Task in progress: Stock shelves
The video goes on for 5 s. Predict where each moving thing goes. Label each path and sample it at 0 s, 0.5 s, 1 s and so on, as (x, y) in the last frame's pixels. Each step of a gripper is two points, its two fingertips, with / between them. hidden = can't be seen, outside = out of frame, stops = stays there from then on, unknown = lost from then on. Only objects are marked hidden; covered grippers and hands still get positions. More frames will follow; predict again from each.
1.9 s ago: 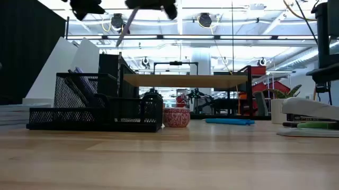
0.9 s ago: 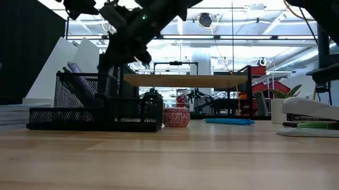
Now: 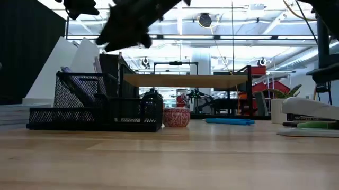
lavender pen: (103, 84) (103, 84) (93, 87) (85, 90) stops
blue pen: (227, 121) (227, 121) (227, 121) (227, 121) (227, 121) (227, 121) (227, 121) (227, 121) (224, 117) (213, 102) (187, 66)
blue pen: (231, 121) (231, 121) (231, 121) (231, 121) (231, 121) (231, 121) (231, 121) (230, 120) (227, 117) (216, 102) (189, 65)
left gripper: (99, 12)/(97, 14) (99, 12)/(97, 14) (99, 12)/(97, 15) (100, 13)/(97, 15) (100, 17)/(97, 19) (100, 19)/(97, 21) (100, 19)/(97, 21) (100, 18)/(97, 21) (101, 17)/(99, 20) (106, 18)/(103, 20) (129, 24)/(126, 27)
right gripper: (96, 42)/(105, 51) (104, 71)/(109, 74) (112, 60)/(116, 64) (131, 58)/(135, 60) (197, 84)/(202, 85) (235, 108)/(241, 107) (233, 120)/(239, 118) (233, 125)/(238, 123) (231, 124)/(236, 122) (222, 109)/(226, 108) (195, 72)/(199, 74)

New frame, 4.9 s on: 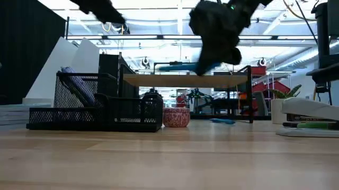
blue pen: (188, 67) (185, 61) (182, 54) (181, 50) (173, 33) (160, 9) hidden hidden hidden (126, 7) (119, 31)
blue pen: (190, 66) (187, 60) (184, 54) (182, 49) (174, 32) (162, 9) hidden hidden hidden (124, 7) (117, 31)
left gripper: (126, 21)/(123, 24) (142, 34)/(139, 38) (159, 47)/(156, 52) (169, 55)/(166, 61) (163, 41)/(161, 45) (154, 19)/(153, 22) outside outside (125, 2)/(123, 5) (94, 21)/(91, 23) (78, 41)/(75, 43)
right gripper: (196, 74)/(200, 75) (191, 66)/(195, 70) (185, 58)/(189, 64) (182, 52)/(185, 59) (184, 42)/(188, 51) (188, 30)/(194, 40) outside outside outside (129, 0)/(132, 2) (119, 21)/(123, 24)

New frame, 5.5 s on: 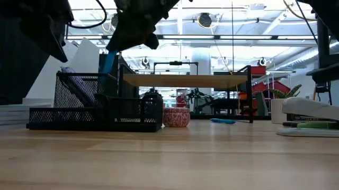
blue pen: (110, 61) (105, 83) (98, 79) (91, 82) (86, 88) (83, 88) (81, 88) stops
blue pen: (108, 61) (104, 83) (97, 80) (89, 82) (83, 88) (80, 88) (77, 88) stops
left gripper: (68, 60)/(64, 62) (67, 63)/(64, 66) (68, 66)/(65, 68) (69, 67)/(65, 69) (69, 67)/(65, 69) (68, 65)/(64, 67) (68, 63)/(63, 66) stops
right gripper: (106, 48)/(111, 52) (103, 67)/(107, 70) (89, 69)/(95, 72) (89, 66)/(96, 71) (103, 62)/(109, 68) (131, 56)/(136, 60) (159, 51)/(163, 53) (181, 64)/(185, 64) (199, 89)/(206, 89) (217, 115)/(226, 114) (220, 121)/(228, 120)

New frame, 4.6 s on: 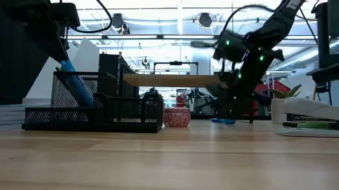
blue pen: (223, 121) (221, 121) (219, 120) (202, 93) (171, 44) (152, 18) (135, 10) (119, 27) (102, 45) (99, 59) (103, 71)
left gripper: (69, 61)/(64, 64) (70, 61)/(64, 64) (70, 61)/(64, 64) (76, 57)/(71, 60) (93, 43)/(90, 45) (118, 16)/(115, 17) (130, 6)/(127, 6) (122, 20)/(120, 22) (113, 35)/(112, 38) (114, 49)/(113, 53) (119, 63)/(116, 68)
right gripper: (220, 120)/(230, 119) (220, 122)/(227, 121) (219, 122)/(224, 121) (203, 94)/(207, 95) (170, 44)/(173, 48) (151, 18)/(153, 22) (138, 5)/(141, 11) (137, 13)/(141, 21) (136, 22)/(141, 32) (136, 26)/(142, 36) (137, 28)/(143, 38)

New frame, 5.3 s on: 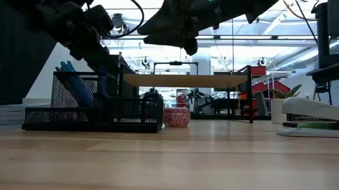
lavender pen: (82, 90) (74, 88) (69, 88) (70, 90) (70, 90) (71, 90) (88, 88) (101, 88) (109, 89) stops
blue pen: (80, 88) (71, 87) (64, 87) (65, 88) (65, 87) (66, 87) (84, 83) (97, 79) (105, 77) (104, 79) (101, 80)
blue pen: (76, 88) (67, 86) (60, 85) (60, 86) (61, 86) (63, 86) (80, 83) (96, 80) (106, 79) (106, 81) (102, 82)
blue pen: (104, 78) (96, 83) (84, 85) (83, 88) (84, 88) (87, 89) (103, 87) stops
black mesh desk organizer: (92, 106) (85, 102) (80, 100) (79, 105) (79, 105) (79, 105) (92, 104) (97, 104) stops
left gripper: (120, 71)/(117, 78) (79, 68)/(74, 71) (63, 65)/(58, 66) (60, 59)/(56, 61) (46, 61)/(40, 63) (50, 66)/(42, 68) (74, 64)/(68, 67) (92, 64)/(87, 66) (102, 61)/(98, 64) (85, 54)/(81, 56) (66, 71)/(61, 73)
right gripper: (137, 31)/(144, 41) (136, 59)/(144, 66) (132, 76)/(139, 83) (134, 87)/(140, 92) (139, 97)/(144, 100) (139, 98)/(143, 101) (141, 99)/(146, 102) stops

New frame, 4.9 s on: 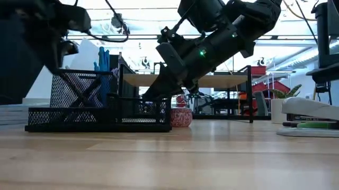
lavender pen: (109, 90) (101, 84) (104, 85) (109, 87) (112, 88) stops
blue pen: (104, 79) (88, 85) (88, 87) (93, 87) stops
blue pen: (106, 81) (85, 85) (85, 86) (89, 87) stops
black mesh desk organizer: (98, 104) (98, 104) (102, 104) (108, 104) (111, 105) stops
black marker: (306, 125) (306, 125) (306, 125) (306, 125) (306, 125) (306, 125) (306, 125) (306, 125) (304, 125) (303, 125) (294, 125)
left gripper: (60, 73)/(56, 75) (87, 61)/(83, 64) (93, 59)/(89, 61) (93, 58)/(89, 60) (95, 50)/(91, 52) (97, 34)/(94, 36) (99, 33)/(95, 35) stops
right gripper: (142, 98)/(147, 101) (142, 98)/(147, 101) (142, 98)/(147, 101) (142, 98)/(148, 101) (166, 89)/(171, 91) (226, 74)/(230, 74) (283, 95)/(287, 95) (301, 120)/(307, 120) (299, 122)/(305, 122) (298, 124)/(304, 123) (276, 105)/(281, 105)

